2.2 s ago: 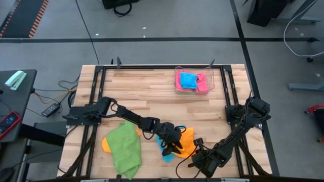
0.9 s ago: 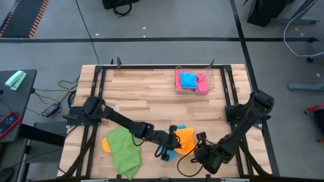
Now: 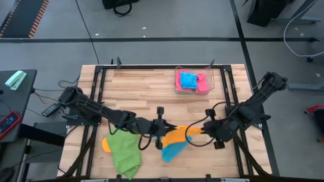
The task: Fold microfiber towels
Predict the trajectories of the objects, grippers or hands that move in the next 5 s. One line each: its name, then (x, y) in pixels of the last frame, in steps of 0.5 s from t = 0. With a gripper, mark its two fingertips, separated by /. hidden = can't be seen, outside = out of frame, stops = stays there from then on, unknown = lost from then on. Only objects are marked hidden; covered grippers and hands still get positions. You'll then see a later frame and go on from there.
orange microfiber towel: (180, 135) (185, 142) (190, 149) (191, 148) (190, 148) (189, 149) (189, 150) (187, 155) (186, 159) (185, 157) (184, 143)
robot's left gripper: (178, 127)/(178, 127) (175, 137)/(175, 137) (174, 142)/(174, 142) (180, 130)/(179, 133) (183, 132)/(181, 141) (185, 138)/(182, 146) (186, 140)/(184, 145) (182, 139)/(182, 139) (175, 146)/(174, 147) (170, 156)/(169, 157) (171, 126)/(171, 126)
robot's right gripper: (202, 134)/(202, 133) (204, 141)/(204, 140) (205, 146)/(205, 146) (201, 136)/(201, 136) (201, 140)/(201, 140) (199, 139)/(199, 139) (199, 139)/(198, 139) (198, 139)/(198, 139) (199, 157)/(199, 157) (201, 160)/(201, 160) (195, 126)/(195, 125)

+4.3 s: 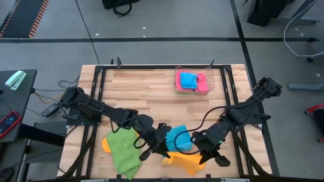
orange microfiber towel: (185, 162) (184, 149) (183, 135) (184, 127) (185, 131) (186, 134) stops
robot's left gripper: (171, 157)/(171, 157) (172, 135)/(172, 136) (170, 114)/(170, 115) (169, 108)/(169, 109) (172, 117)/(172, 118) (177, 129)/(177, 130) (180, 139)/(180, 139) (181, 143)/(181, 144) (180, 148)/(180, 149) (178, 150)/(178, 151) (178, 150)/(176, 154)
robot's right gripper: (201, 165)/(201, 165) (194, 136)/(194, 136) (195, 114)/(195, 113) (193, 103)/(193, 102) (194, 112)/(194, 111) (197, 116)/(197, 116) (198, 121)/(198, 120) (196, 121)/(196, 121) (196, 129)/(196, 129) (198, 133)/(198, 133) (202, 137)/(199, 133)

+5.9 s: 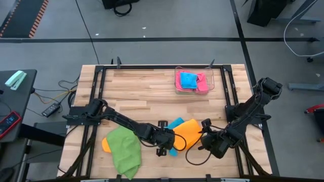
robot's left gripper: (169, 136)/(169, 142) (168, 134)/(169, 140) (172, 132)/(172, 136) (173, 132)/(173, 135) (168, 131)/(168, 132) (164, 133)/(164, 134) (168, 129)/(170, 136) (167, 129)/(168, 135) (171, 129)/(172, 135) (168, 124)/(169, 129) (164, 129)/(165, 132)
robot's right gripper: (201, 138)/(199, 132) (191, 136)/(190, 130) (193, 137)/(193, 130) stops

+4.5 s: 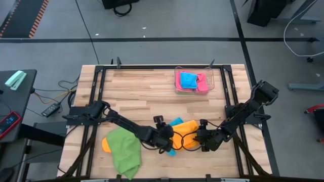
robot's left gripper: (168, 124)/(169, 129) (164, 129)/(165, 132) (174, 143)/(172, 149) (177, 146)/(174, 152) (179, 147)/(175, 151) (180, 147)/(178, 149) (181, 149)/(181, 149) (182, 148)/(182, 148) (182, 150)/(182, 150) (183, 149)/(183, 150) (180, 143)/(178, 153)
robot's right gripper: (194, 139)/(194, 132) (194, 139)/(194, 132) (192, 141)/(192, 134) (191, 142)/(191, 135) (191, 142)/(191, 135) (191, 142)/(191, 135) (187, 149)/(187, 141) (183, 156)/(183, 147) (183, 152)/(184, 144) (183, 149)/(183, 147) (185, 149)/(185, 148)

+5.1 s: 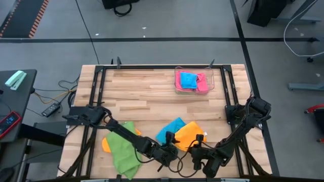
orange microfiber towel: (190, 136) (189, 138) (185, 139) (183, 140) (181, 140) (181, 138) (180, 141) (178, 145) (177, 149) stops
robot's left gripper: (180, 142)/(178, 151) (179, 143)/(178, 145) (176, 142)/(176, 143) (174, 141)/(174, 141) (174, 139)/(174, 140) (173, 139)/(173, 140) (169, 145)/(169, 146) (169, 148)/(169, 149) (166, 153)/(166, 153) (162, 153)/(162, 153) (161, 152)/(161, 153)
robot's right gripper: (185, 149)/(185, 148) (185, 151)/(185, 150) (186, 155)/(186, 150) (181, 157)/(183, 147) (178, 156)/(179, 146) (183, 147)/(185, 140) (191, 142)/(191, 142) (195, 145)/(194, 144) (193, 151)/(189, 148) (190, 159)/(188, 152) (185, 161)/(184, 154)

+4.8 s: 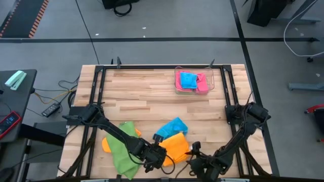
orange microfiber towel: (175, 149) (175, 149) (175, 149) (174, 152) (173, 156) (173, 155) (173, 155) (173, 155) (172, 156) (172, 159) (172, 159)
robot's right gripper: (186, 160)/(185, 153) (185, 158)/(184, 151) (188, 147)/(188, 147) (189, 157)/(189, 157) (186, 163)/(186, 163) (194, 165)/(191, 158) (190, 164)/(187, 156) (182, 155)/(182, 147) (183, 170)/(181, 162) (187, 173)/(184, 166) (185, 169)/(184, 166)

